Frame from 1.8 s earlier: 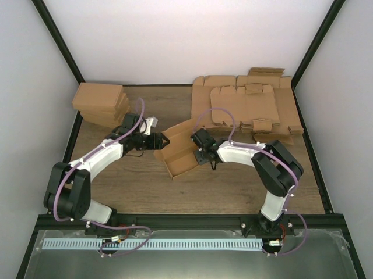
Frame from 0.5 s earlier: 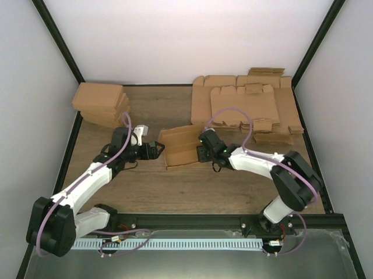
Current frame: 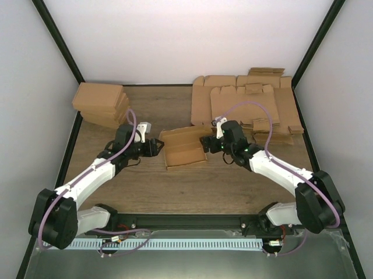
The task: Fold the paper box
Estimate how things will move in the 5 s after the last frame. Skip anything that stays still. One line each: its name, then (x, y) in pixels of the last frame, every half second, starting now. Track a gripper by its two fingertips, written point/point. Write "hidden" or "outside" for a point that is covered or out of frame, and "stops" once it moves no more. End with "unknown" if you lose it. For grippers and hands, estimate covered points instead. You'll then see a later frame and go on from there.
brown cardboard box: (185, 148) (183, 147) (183, 148) (186, 152) (186, 156) (187, 154) stops
robot's left gripper: (155, 143)/(164, 143) (157, 139)/(163, 139) (163, 144)/(169, 144) (164, 145)/(170, 144) (165, 153)/(171, 152) (153, 154)/(172, 154) (152, 151)/(170, 149) (152, 148)/(168, 143) (157, 152)/(171, 146) (160, 153)/(171, 148) (162, 158)/(171, 153)
robot's right gripper: (201, 139)/(218, 134) (199, 135)/(209, 131) (198, 141)/(201, 140) (201, 144)/(204, 143) (204, 156)/(206, 155) (205, 156)/(208, 155) (204, 156)/(212, 153) (207, 165)/(220, 162) (205, 144)/(221, 143) (205, 136)/(217, 137) (203, 147)/(210, 148)

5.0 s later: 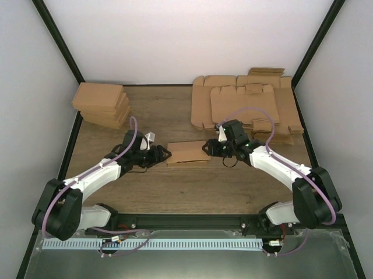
brown cardboard box: (188, 153) (186, 153) (187, 153) (189, 154) (189, 154) (188, 154) (185, 156) (181, 158) (180, 159) stops
robot's left gripper: (162, 158)/(171, 154) (162, 165)/(171, 161) (160, 160)/(171, 156) (159, 166)/(170, 162) (155, 153)/(168, 151) (155, 150)/(169, 149) (158, 147)/(171, 148) (155, 148)/(170, 148) (163, 139)/(178, 140) (167, 136)/(180, 137) (166, 139)/(179, 140)
robot's right gripper: (203, 148)/(210, 149) (201, 150)/(206, 151) (202, 153)/(208, 154) (204, 159)/(209, 160) (204, 154)/(214, 153) (190, 137)/(201, 135) (185, 152)/(195, 150) (188, 151)/(200, 147) (199, 162)/(211, 162) (198, 162)/(205, 164) (197, 156)/(203, 157)

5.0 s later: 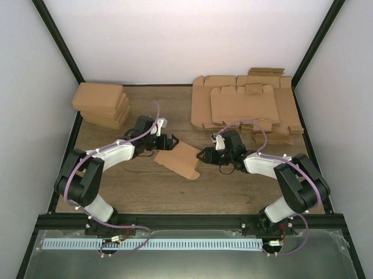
brown cardboard box: (178, 160) (180, 160) (182, 159) (182, 160) (182, 160) (182, 160) (185, 152) (192, 142) (186, 144) stops
robot's left gripper: (166, 140)/(178, 141) (160, 144)/(175, 143) (155, 148)/(162, 146) (157, 151)/(161, 150) (160, 153)/(164, 152) (154, 148)/(164, 146) (151, 146)/(161, 144) (154, 161)/(161, 158) (172, 157)/(177, 156) (178, 152)/(183, 151) (178, 150)/(183, 149)
robot's right gripper: (197, 156)/(203, 157) (197, 143)/(212, 142) (196, 131)/(213, 131) (192, 133)/(207, 132) (189, 146)/(196, 145) (191, 148)/(196, 148) (194, 146)/(196, 147) (198, 146)/(200, 147) (199, 144)/(202, 145) (197, 133)/(208, 132) (184, 148)/(199, 140)

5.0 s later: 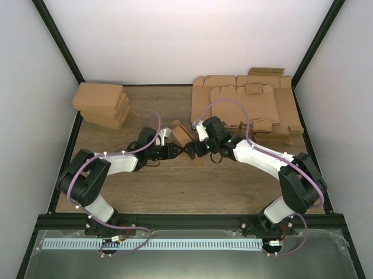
brown cardboard box: (187, 143) (178, 148) (168, 153) (165, 160) (180, 163) stops
robot's left gripper: (178, 150)/(183, 149) (163, 143)/(170, 142) (139, 133)/(148, 133) (134, 137)/(144, 137) (143, 142)/(152, 142) (144, 142)/(154, 143) (143, 142)/(155, 143) (142, 140)/(158, 144) (144, 142)/(157, 146) (151, 149)/(162, 153) (150, 150)/(161, 153)
robot's right gripper: (184, 149)/(199, 141) (191, 154)/(199, 149) (179, 159)/(185, 151) (178, 169)/(179, 159) (193, 168)/(194, 156) (194, 173)/(193, 152) (188, 162)/(188, 138) (182, 151)/(190, 128) (185, 155)/(199, 142) (192, 155)/(205, 148) (197, 159)/(209, 155)

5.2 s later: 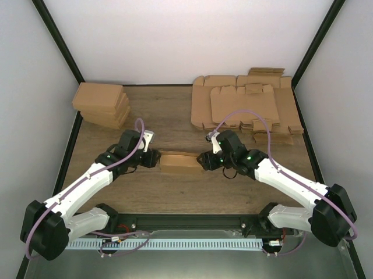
robot's left gripper: (150, 152)/(160, 155) (151, 152)/(160, 155) (151, 152)/(160, 155) (152, 152)/(160, 154) (151, 152)/(160, 154) (152, 153)/(159, 154) (151, 156)/(160, 157) (156, 155)/(158, 156) (159, 157)/(160, 157) stops
robot's right gripper: (197, 159)/(209, 155) (199, 157)/(209, 154) (201, 155)/(210, 154) (201, 157)/(209, 155) (201, 158)/(208, 156) (199, 160)/(206, 159) (200, 158)/(204, 157) (200, 158)/(204, 158) (200, 158)/(202, 158) stops

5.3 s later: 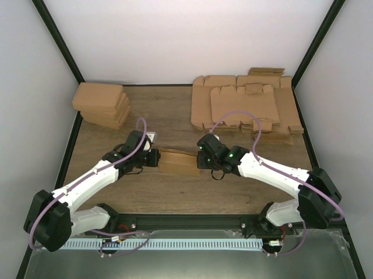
robot's left gripper: (160, 156)/(160, 156) (160, 157)/(160, 157) (157, 158)/(163, 159) (146, 154)/(164, 152) (143, 152)/(159, 142) (145, 156)/(153, 140) (146, 158)/(153, 141) (149, 163)/(155, 146) (154, 168)/(158, 155) (159, 166)/(161, 159) (160, 166)/(162, 162)

